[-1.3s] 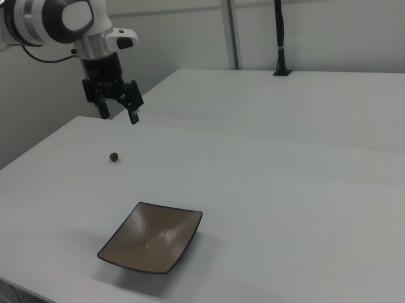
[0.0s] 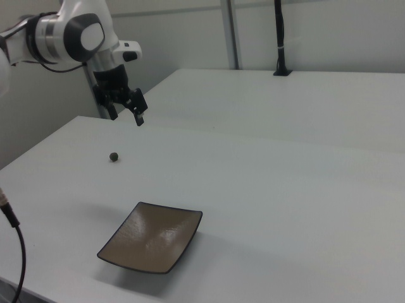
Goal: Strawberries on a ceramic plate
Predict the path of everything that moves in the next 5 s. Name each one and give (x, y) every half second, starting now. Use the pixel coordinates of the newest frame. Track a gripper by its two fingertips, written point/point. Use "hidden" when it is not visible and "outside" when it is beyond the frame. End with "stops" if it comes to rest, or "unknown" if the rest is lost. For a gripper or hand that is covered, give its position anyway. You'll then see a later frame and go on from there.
small red strawberry: (114, 157) (114, 157) (114, 157) (114, 157) (114, 157) (114, 157) (114, 157) (114, 157) (114, 157) (114, 153) (116, 140)
gripper: (140, 125)/(117, 119) (136, 128)/(113, 123) (135, 134)/(113, 130) (127, 135)/(105, 131) (120, 141)/(97, 138) (121, 148)/(99, 147) (121, 154)/(100, 154) (119, 157)/(107, 158) (119, 157)/(108, 158) (117, 157)/(110, 158) (119, 139)/(112, 141)

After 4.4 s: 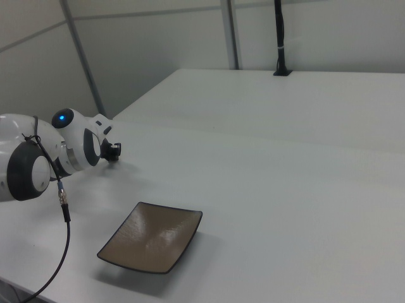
small red strawberry: (114, 157) (115, 144) (116, 131) (118, 119) (125, 145) (132, 171) (138, 196) (144, 216) (150, 236) (154, 250) (156, 251)
gripper: (117, 157)/(110, 158) (119, 146)/(111, 147) (125, 129)/(118, 130) (124, 120)/(116, 121) (133, 135)/(123, 136) (144, 166)/(133, 167) (145, 200)/(134, 200) (156, 215)/(140, 214) (164, 202)/(131, 200) (153, 158)/(124, 155) (150, 133)/(123, 128)

